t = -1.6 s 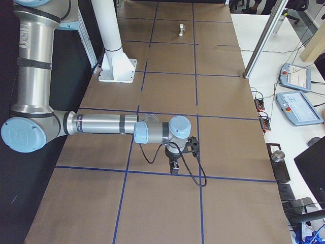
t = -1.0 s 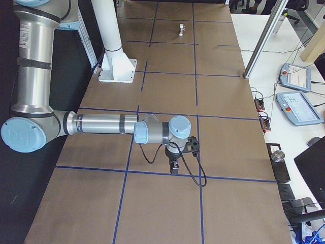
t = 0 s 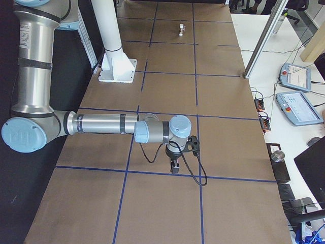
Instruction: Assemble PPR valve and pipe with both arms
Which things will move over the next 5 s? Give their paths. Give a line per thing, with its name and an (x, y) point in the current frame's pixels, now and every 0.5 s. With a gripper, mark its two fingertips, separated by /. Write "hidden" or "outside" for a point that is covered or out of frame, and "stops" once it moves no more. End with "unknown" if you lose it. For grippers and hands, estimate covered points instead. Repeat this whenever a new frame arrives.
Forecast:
white PPR valve: (181, 29) (181, 29) (181, 29) (181, 29) (181, 29) (181, 29) (182, 29) (182, 29) (182, 36) (181, 51) (179, 67)
robot's left gripper: outside (184, 7)/(183, 11) (181, 18)/(181, 22) (180, 23)/(180, 28) (181, 25)/(180, 30) (181, 27)/(180, 30) (181, 28)/(181, 29) (182, 26)/(182, 28) (177, 38)/(177, 40) (177, 53)/(178, 55) (177, 64)/(178, 67)

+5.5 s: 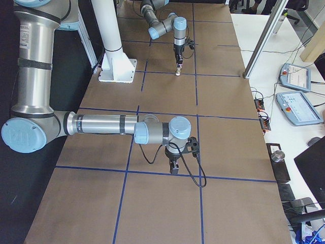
robot's left gripper: (177, 66)/(178, 69) (177, 66)/(178, 68) (176, 65)/(178, 69) (176, 59)/(178, 66) (177, 46)/(176, 51) (183, 27)/(181, 33) (185, 9)/(182, 14) outside/(179, 2) outside/(177, 0) stops
robot's right gripper: (169, 154)/(172, 171) (169, 154)/(172, 171) (169, 155)/(172, 171) (169, 155)/(172, 171) (172, 152)/(175, 169) (175, 149)/(179, 165) (178, 142)/(182, 158) (181, 138)/(183, 154) (182, 127)/(184, 141) (179, 128)/(181, 141) (175, 129)/(177, 142)

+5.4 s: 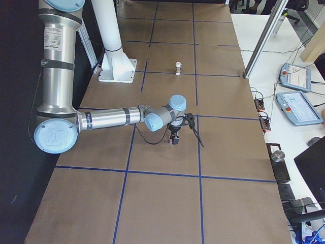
small metal pipe fitting: (172, 140) (172, 140) (172, 140) (172, 139) (174, 136) (184, 113) (187, 83) (184, 73) (180, 63) stops
robot's right gripper: (171, 130)/(174, 143) (169, 131)/(172, 144) (169, 134)/(171, 145) (170, 138)/(170, 142) (172, 130)/(173, 134) (185, 107)/(185, 110) (187, 79)/(185, 82) (182, 62)/(180, 64) (177, 58)/(175, 60) stops

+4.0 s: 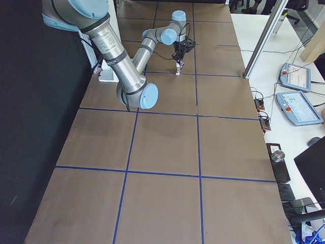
robot's right gripper: (177, 59)/(175, 60) (179, 58)/(176, 60) (179, 57)/(177, 59) (179, 58)/(176, 60) (178, 59)/(176, 61) (178, 60)/(175, 62) (178, 61)/(175, 63) (178, 61)/(175, 64) (181, 57)/(174, 63) (189, 58)/(183, 64) (203, 70)/(200, 78)

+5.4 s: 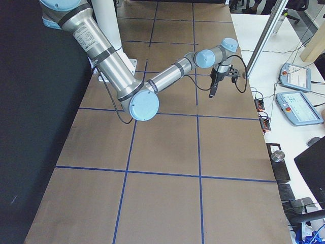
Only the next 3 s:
robot's right gripper: (211, 88)/(210, 98) (205, 123)/(207, 136) (181, 149)/(184, 165) (165, 150)/(167, 167) stops

